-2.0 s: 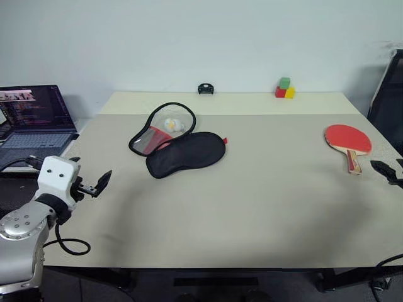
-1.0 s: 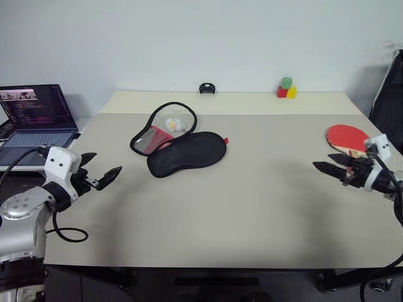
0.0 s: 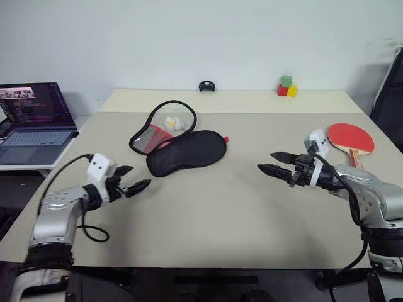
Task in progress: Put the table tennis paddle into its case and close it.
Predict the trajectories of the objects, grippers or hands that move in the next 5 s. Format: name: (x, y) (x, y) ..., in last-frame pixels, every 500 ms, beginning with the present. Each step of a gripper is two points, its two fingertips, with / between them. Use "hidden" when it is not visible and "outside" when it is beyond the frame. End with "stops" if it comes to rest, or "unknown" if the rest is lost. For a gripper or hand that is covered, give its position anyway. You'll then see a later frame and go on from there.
red and black paddle case: (177, 142) (178, 140) (179, 138) (185, 138) (183, 138) (183, 138) (185, 137) stops
left gripper: (133, 167)/(151, 180) (152, 168)/(170, 180) (160, 164)/(177, 176) (164, 165)/(181, 176) (173, 171)/(190, 182) (166, 172)/(181, 184) (167, 172)/(184, 181) (169, 169)/(187, 177) (171, 166)/(189, 174) (179, 160)/(195, 169) (186, 162)/(192, 167)
right gripper: (257, 165)/(270, 154) (259, 166)/(272, 155) (261, 167)/(275, 156) (262, 166)/(276, 155) (263, 166)/(276, 155) (263, 170)/(275, 156) (263, 171)/(275, 157) (263, 172)/(275, 159) stops

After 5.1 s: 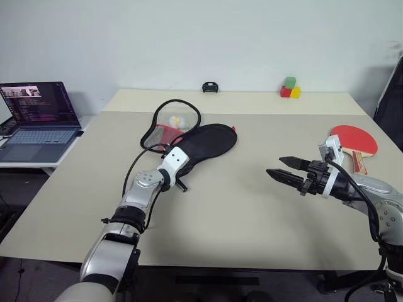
red and black paddle case: (186, 137) (201, 135) (212, 134) (211, 137) (208, 138) (207, 138) (203, 138) (201, 138) (199, 140) (209, 150) (227, 157)
red table tennis paddle: (355, 145) (359, 147) (356, 145) (354, 144) (350, 143) (349, 143) (344, 141) (341, 140) (339, 139) (342, 140) (345, 140)
white and yellow keychain charm: (179, 122) (184, 122) (185, 121) (184, 121) (181, 121) (179, 121) (176, 122) (173, 122) (173, 123) (183, 126) (197, 131)
left gripper: (187, 163)/(191, 167) (217, 156)/(222, 159) (231, 149)/(241, 153) (220, 145)/(242, 150) (192, 138)/(212, 144) (159, 134)/(175, 143) (159, 133)/(174, 143) (163, 139)/(175, 153) (164, 149)/(175, 165) (186, 163)/(193, 182) (199, 161)/(206, 182)
right gripper: (266, 171)/(278, 159) (266, 171)/(279, 159) (267, 171)/(281, 159) (268, 168)/(282, 157) (254, 158)/(270, 149) (232, 148)/(251, 142) (219, 158)/(234, 141) (212, 163)/(224, 146) (221, 163)/(225, 159) (241, 170)/(245, 167) (262, 176)/(267, 174)

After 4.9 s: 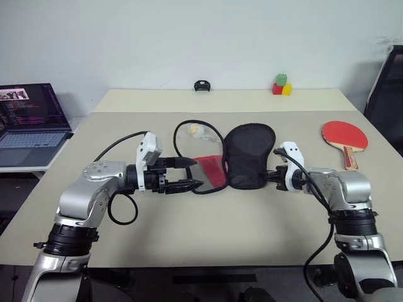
red and black paddle case: (225, 157) (235, 160) (238, 156) (239, 156) (239, 156) (237, 156) (235, 156) (232, 155) (236, 156) stops
red table tennis paddle: (345, 140) (345, 140) (345, 140) (347, 141) (347, 141) (344, 140) (341, 139) (337, 138) (327, 154) (327, 167) (321, 168)
white and yellow keychain charm: (196, 130) (203, 133) (206, 131) (207, 131) (207, 132) (205, 132) (203, 132) (201, 132) (204, 132) stops
left gripper: (197, 162)/(204, 182) (207, 160)/(212, 182) (207, 162)/(213, 182) (213, 161)/(220, 181) (223, 155)/(230, 176) (229, 154)/(237, 176) (230, 155)/(239, 176) (222, 160)/(230, 181) (225, 169)/(232, 189) (231, 171)/(238, 193) (231, 170)/(238, 192)
right gripper: (260, 176)/(264, 173) (271, 180)/(275, 177) (273, 172)/(281, 170) (295, 155)/(313, 152) (316, 151)/(340, 148) (324, 158)/(346, 153) (332, 161)/(348, 157) (337, 160)/(345, 158) (335, 185)/(345, 181) (334, 203)/(351, 198) (314, 192)/(335, 187)

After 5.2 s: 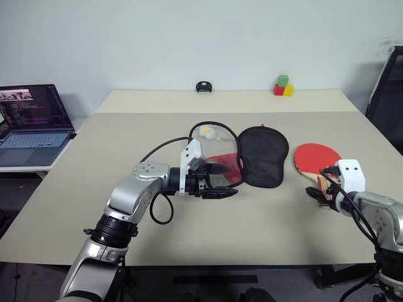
red table tennis paddle: (319, 169) (315, 168) (310, 167) (322, 151) (275, 139) (262, 141) (261, 146) (260, 150) stops
left gripper: (231, 169)/(239, 191) (228, 169)/(236, 191) (225, 169)/(232, 190) (215, 166)/(223, 186) (215, 166)/(223, 186) (214, 165)/(222, 185) (212, 165)/(220, 185) (208, 163)/(217, 182) (194, 153)/(206, 170) (179, 156)/(193, 168) (178, 155)/(192, 165)
right gripper: (306, 188)/(329, 183) (309, 186)/(326, 183) (314, 185)/(323, 183) (323, 172)/(332, 170) (277, 159)/(286, 157) (263, 160)/(272, 158) (260, 163)/(270, 161) (256, 162)/(268, 160) (256, 151)/(274, 146) (271, 148)/(288, 136) (274, 147)/(290, 132)

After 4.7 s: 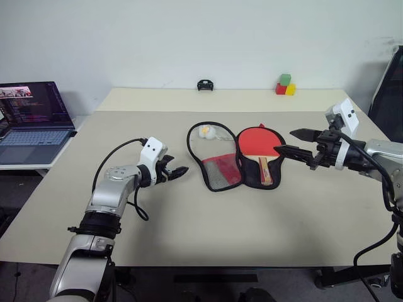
red and black paddle case: (237, 157) (237, 157) (246, 156) (251, 152) (268, 154) (265, 154) (262, 154) (259, 154) (256, 154) (252, 154) (249, 157)
red table tennis paddle: (261, 150) (261, 150) (269, 150) (266, 150) (266, 150) (264, 150) (262, 150) (260, 149) (256, 149) (252, 150) (248, 153)
white and yellow keychain charm: (208, 132) (208, 132) (215, 131) (212, 131) (212, 131) (210, 131) (209, 131) (206, 132) (202, 132) (199, 132) (199, 132)
left gripper: (174, 157)/(189, 168) (180, 154)/(194, 164) (194, 148)/(209, 158) (218, 142)/(229, 154) (249, 133)/(264, 145) (230, 139)/(242, 152) (210, 144)/(220, 160) (205, 146)/(215, 161) (202, 146)/(212, 162) (197, 153)/(207, 169) (189, 171)/(197, 189)
right gripper: (273, 148)/(290, 133) (275, 147)/(291, 131) (281, 147)/(298, 131) (286, 145)/(305, 130) (305, 148)/(327, 135) (293, 153)/(312, 143) (280, 158)/(298, 151) (270, 160)/(288, 154) (264, 160)/(282, 156) (258, 162)/(271, 159) (255, 166)/(260, 164)

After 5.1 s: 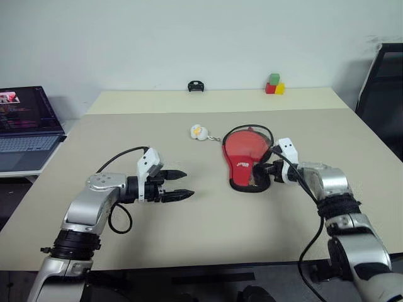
red and black paddle case: (248, 157) (228, 187) (224, 208) (224, 211) (229, 211) stops
red table tennis paddle: (247, 154) (227, 181) (223, 199) (224, 201) (228, 201) stops
white and yellow keychain charm: (199, 132) (210, 145) (197, 156) (197, 157) (200, 157) (200, 157) (200, 157) (200, 157) (201, 157) (203, 157) (208, 158)
left gripper: (187, 174)/(195, 193) (189, 196)/(193, 217) (187, 205)/(190, 228) (185, 208)/(188, 231) (185, 207)/(188, 230) (181, 195)/(187, 216) (173, 173)/(185, 188) (177, 165)/(191, 178) (188, 149)/(205, 160) (198, 154)/(213, 165) (204, 158)/(213, 165)
right gripper: (254, 167)/(258, 165) (236, 198)/(240, 194) (231, 218)/(236, 215) (232, 221)/(236, 218) (249, 217)/(258, 213) (244, 205)/(256, 196) (222, 190)/(237, 174) (216, 200)/(229, 183) (212, 198)/(226, 183) stops

